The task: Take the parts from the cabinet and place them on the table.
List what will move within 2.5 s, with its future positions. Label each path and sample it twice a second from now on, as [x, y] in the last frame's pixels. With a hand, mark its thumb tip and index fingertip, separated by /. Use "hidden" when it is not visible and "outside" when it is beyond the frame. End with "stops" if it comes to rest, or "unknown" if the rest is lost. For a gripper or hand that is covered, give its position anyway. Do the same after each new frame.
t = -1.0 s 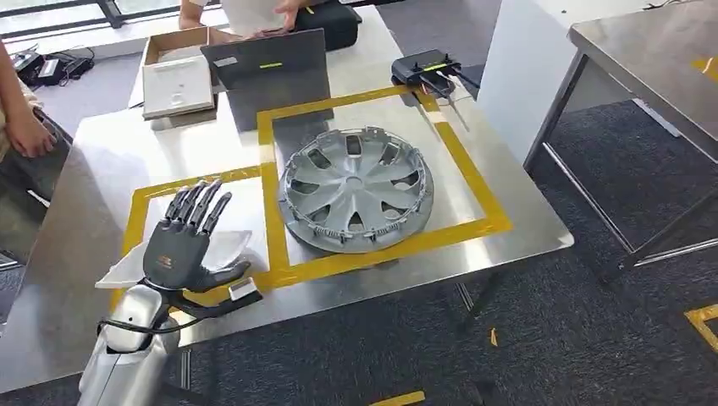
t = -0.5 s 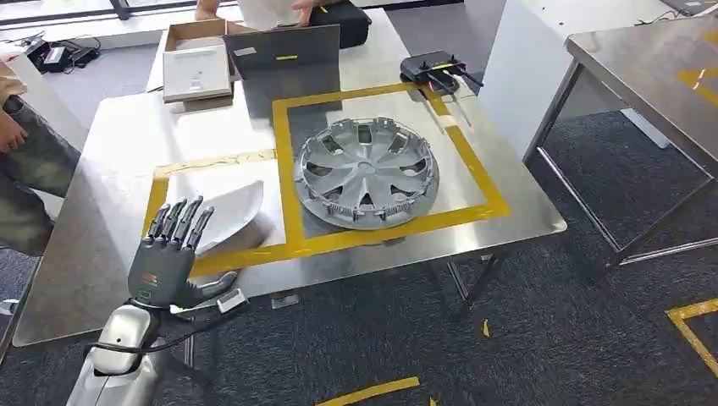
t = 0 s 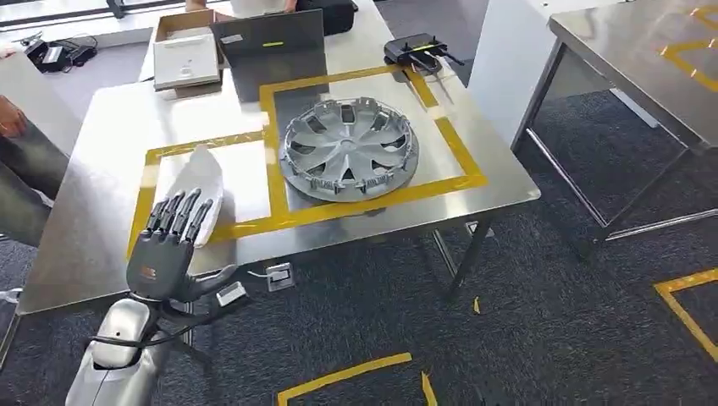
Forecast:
white curved plastic part: [193, 196] [215, 176] [211, 158] [230, 133] [238, 108] [241, 93]
standing person's hand: [27, 120]/[24, 131] [47, 74]/[45, 85] outside outside outside [17, 74]/[12, 83]

